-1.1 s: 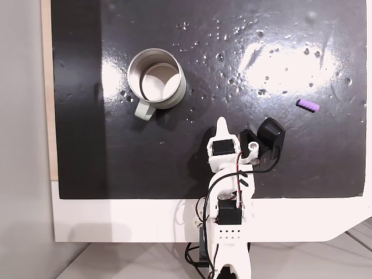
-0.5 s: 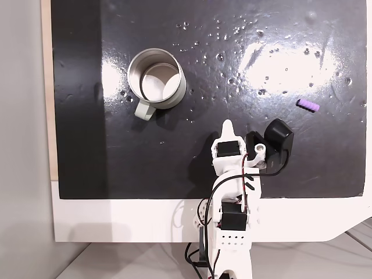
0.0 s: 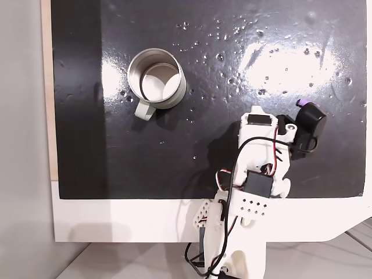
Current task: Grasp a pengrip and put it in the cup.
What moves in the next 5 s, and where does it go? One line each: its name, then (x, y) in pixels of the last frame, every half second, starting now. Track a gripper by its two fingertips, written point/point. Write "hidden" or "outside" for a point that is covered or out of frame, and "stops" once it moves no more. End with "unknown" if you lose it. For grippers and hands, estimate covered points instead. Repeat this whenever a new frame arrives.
purple pen grip: (307, 105) (307, 105) hidden (307, 105) (307, 105) (302, 108) (271, 95) (234, 81) hidden hidden hidden
gripper: (260, 110)/(260, 110) (288, 102)/(288, 102) (302, 105)/(308, 92) (312, 111)/(318, 94) (309, 115)/(314, 99) (309, 114)/(309, 113) (280, 92)/(280, 91) (207, 73)/(206, 72) (147, 75)/(146, 74) (142, 83)/(132, 71) (144, 82)/(129, 66)

